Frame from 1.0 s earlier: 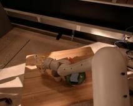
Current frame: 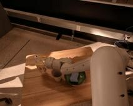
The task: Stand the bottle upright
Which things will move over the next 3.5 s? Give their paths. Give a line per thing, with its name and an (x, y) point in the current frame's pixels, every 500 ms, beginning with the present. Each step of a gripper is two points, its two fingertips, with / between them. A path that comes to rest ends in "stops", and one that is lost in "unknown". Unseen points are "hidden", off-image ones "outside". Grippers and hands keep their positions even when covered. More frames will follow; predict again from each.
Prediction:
small clear bottle: (43, 72) (43, 72) (44, 72) (44, 71) (44, 69) stops
robot's right gripper: (36, 60)/(36, 59) (37, 62)/(38, 61) (37, 62)/(38, 61) (38, 62)/(38, 61) (39, 60)/(39, 59) (39, 59)/(40, 58) (37, 61)/(40, 55) (37, 64)/(42, 53)

